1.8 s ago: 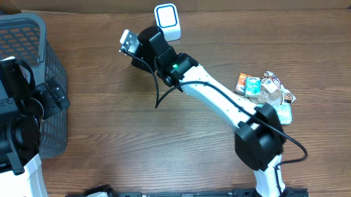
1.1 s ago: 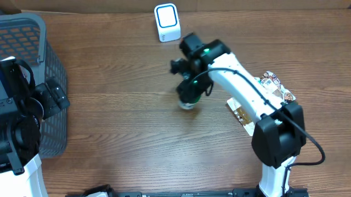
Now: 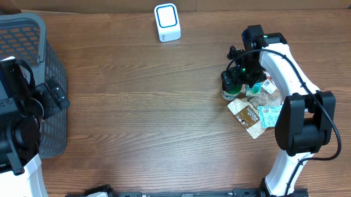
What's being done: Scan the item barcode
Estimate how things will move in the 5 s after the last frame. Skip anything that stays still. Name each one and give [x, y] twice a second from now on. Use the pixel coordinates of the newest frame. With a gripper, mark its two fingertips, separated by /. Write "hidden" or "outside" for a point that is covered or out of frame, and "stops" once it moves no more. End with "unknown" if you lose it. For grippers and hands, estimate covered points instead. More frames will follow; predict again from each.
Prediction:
robot's right gripper: [224, 89]/[246, 83] [225, 90]/[247, 84] [220, 87]/[248, 78] [203, 109]/[227, 97] [206, 94]/[231, 80] [229, 86]/[260, 69] [234, 116]/[262, 100] [228, 123]/[254, 108] [236, 117]/[264, 107] stops

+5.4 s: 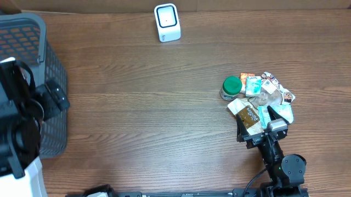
robot's left gripper: [15, 113]/[54, 93] [25, 136]/[61, 114] [75, 118]/[103, 109] [89, 118]/[116, 114] [85, 120]/[113, 115] [85, 120]/[113, 115] [78, 121]/[106, 115] [85, 120]/[113, 115] [94, 118]/[122, 116] stops

